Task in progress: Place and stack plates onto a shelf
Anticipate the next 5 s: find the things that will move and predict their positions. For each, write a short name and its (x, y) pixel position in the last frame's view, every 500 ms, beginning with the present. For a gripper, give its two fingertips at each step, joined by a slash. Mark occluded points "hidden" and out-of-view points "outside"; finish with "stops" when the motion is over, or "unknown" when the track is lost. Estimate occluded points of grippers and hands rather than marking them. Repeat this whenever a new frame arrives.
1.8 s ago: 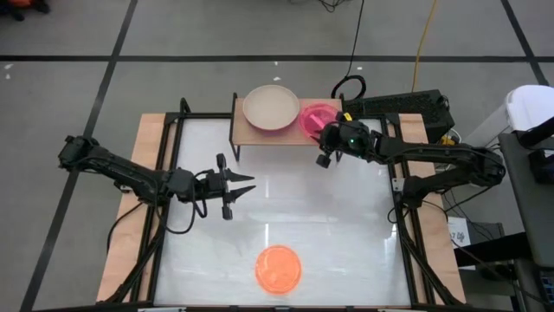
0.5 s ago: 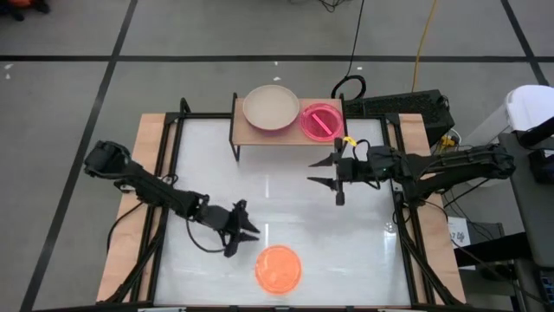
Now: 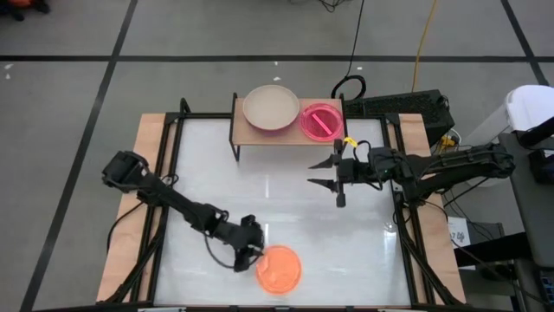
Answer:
translucent orange plate: (278, 269) (278, 269) (278, 269) (277, 268) (284, 232) (305, 165) (320, 127) (323, 115) (320, 120) stops
robot's left gripper: (264, 249)/(263, 255) (266, 243)/(266, 249) (268, 248)/(268, 254) (269, 250)/(269, 254) (279, 227)/(279, 227) (290, 124)/(290, 125) (309, 98)/(309, 98) (309, 95)/(310, 96) (308, 91)/(310, 97) (275, 89)/(276, 95) (242, 141)/(243, 147)
robot's right gripper: (308, 179)/(308, 169) (309, 184)/(308, 174) (309, 184)/(308, 174) (309, 185)/(308, 175) (321, 184)/(320, 174) (349, 174)/(349, 162) (348, 173)/(349, 161) (346, 171)/(346, 159) (344, 165)/(346, 153) (351, 153)/(354, 142) (349, 163)/(351, 153)

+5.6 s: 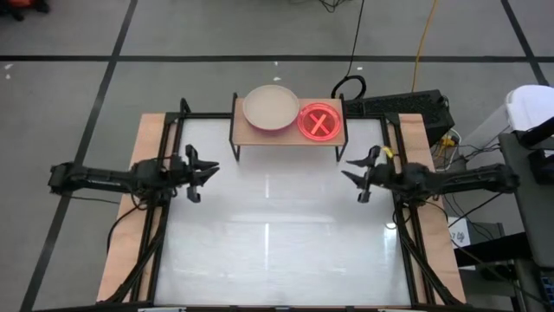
robot's left gripper: (220, 164)/(220, 169) (211, 167)/(212, 171) (216, 173)/(216, 178) (217, 180)/(217, 180) stops
robot's right gripper: (343, 170)/(345, 162) (363, 161)/(364, 157) (351, 167)/(351, 167) stops

